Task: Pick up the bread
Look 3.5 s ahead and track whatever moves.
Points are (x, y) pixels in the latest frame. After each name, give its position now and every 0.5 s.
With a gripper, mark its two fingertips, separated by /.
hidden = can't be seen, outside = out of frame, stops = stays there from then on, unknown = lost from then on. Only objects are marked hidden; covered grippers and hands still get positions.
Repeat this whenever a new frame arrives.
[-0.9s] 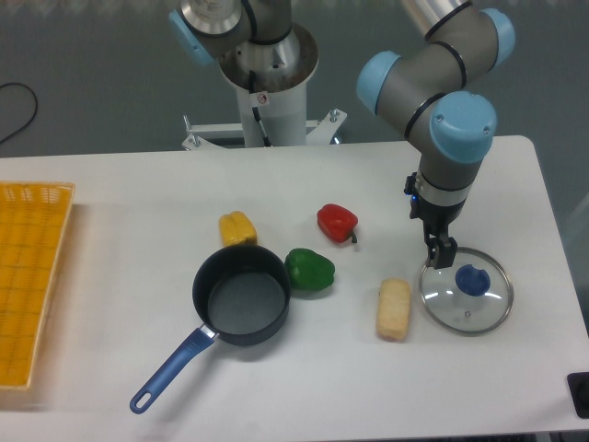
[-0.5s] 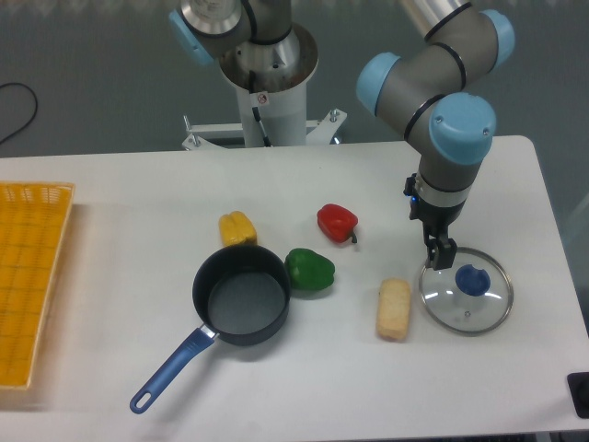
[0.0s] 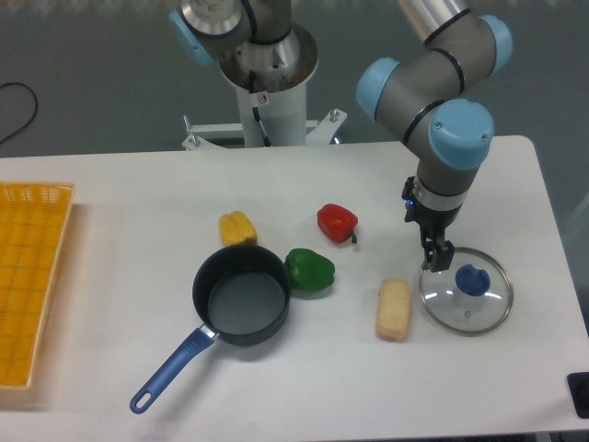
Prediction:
gripper: (428, 264)/(411, 221) (420, 269)/(395, 228) (411, 292)/(383, 253) (422, 310)/(392, 271) (419, 314)/(385, 279) (415, 314)/(385, 286) (405, 315)/(387, 299) (405, 311)/(391, 299)

